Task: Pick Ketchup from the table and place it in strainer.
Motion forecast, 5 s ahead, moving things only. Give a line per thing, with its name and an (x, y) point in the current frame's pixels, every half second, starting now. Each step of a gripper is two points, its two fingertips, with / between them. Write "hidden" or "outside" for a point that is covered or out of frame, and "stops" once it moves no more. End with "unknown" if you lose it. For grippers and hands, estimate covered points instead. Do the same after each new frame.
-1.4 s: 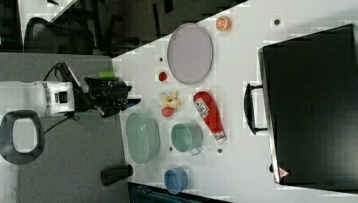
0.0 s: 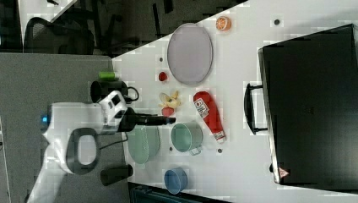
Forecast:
red ketchup bottle: (210, 114) (210, 114) (210, 114) (209, 114) (207, 113) (198, 111) (166, 111) (142, 117) (125, 126) (116, 129) (126, 132)
black robot gripper: (176, 119)/(169, 118) (192, 115)/(186, 113) (207, 111)/(202, 108) (213, 113)/(208, 110) (217, 114)/(211, 112) (209, 113)/(203, 111) (177, 113)/(171, 111) (152, 118)/(146, 117) (134, 128)/(128, 127) (126, 130)/(120, 130) (134, 134)/(129, 133)

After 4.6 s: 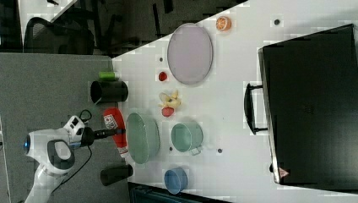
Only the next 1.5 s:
red ketchup bottle: (115, 130) (128, 132) (138, 133) (141, 133)
black robot gripper: (125, 131)/(119, 130) (135, 134)/(130, 133) (142, 135)/(137, 134) (142, 133)/(136, 132)

